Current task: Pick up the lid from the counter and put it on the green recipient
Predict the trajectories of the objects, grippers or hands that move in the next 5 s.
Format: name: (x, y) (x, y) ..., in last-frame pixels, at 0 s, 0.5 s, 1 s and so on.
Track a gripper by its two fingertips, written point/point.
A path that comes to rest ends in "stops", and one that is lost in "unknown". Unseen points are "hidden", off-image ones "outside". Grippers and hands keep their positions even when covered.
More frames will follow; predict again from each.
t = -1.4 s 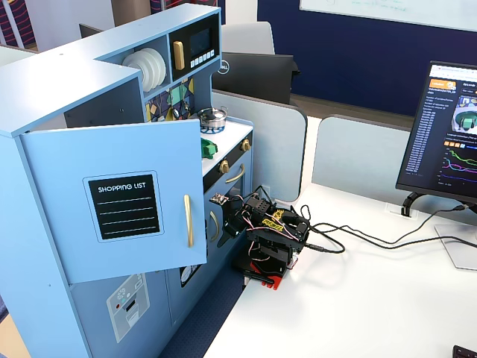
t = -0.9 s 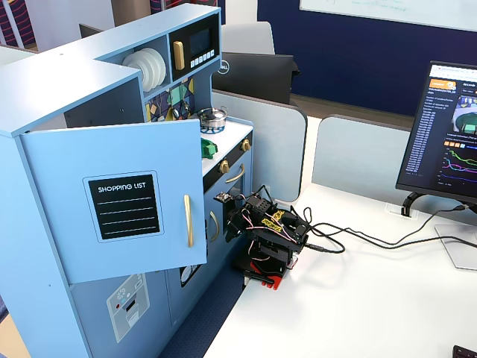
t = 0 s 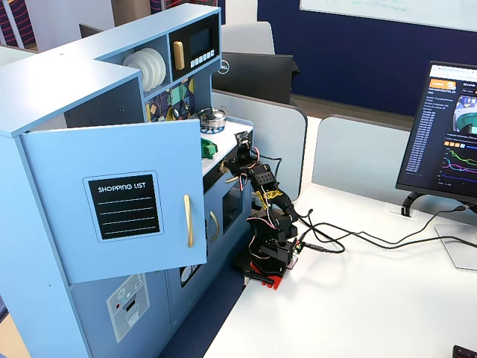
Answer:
green toy pot: (203, 148) (203, 148) (203, 148) (203, 147) (200, 145) (200, 139) hidden hidden hidden hidden hidden
black robot gripper: (222, 163)/(224, 161) (206, 152)/(208, 150) (198, 154)/(204, 148) (193, 153)/(202, 147) (193, 150)/(197, 146) (195, 143)/(198, 140) (191, 141)/(194, 138) (185, 140)/(188, 137) (180, 139)/(183, 136) (175, 152)/(178, 149) (174, 156)/(177, 153)

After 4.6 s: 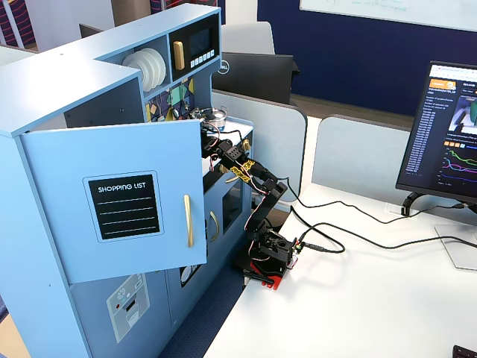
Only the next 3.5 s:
black robot gripper: (174, 154)/(177, 151) (174, 157)/(177, 154) (173, 160)/(180, 152) (173, 160)/(181, 152) (177, 151)/(185, 141) (192, 158)/(198, 148) (208, 189)/(212, 181) (220, 228)/(223, 225)

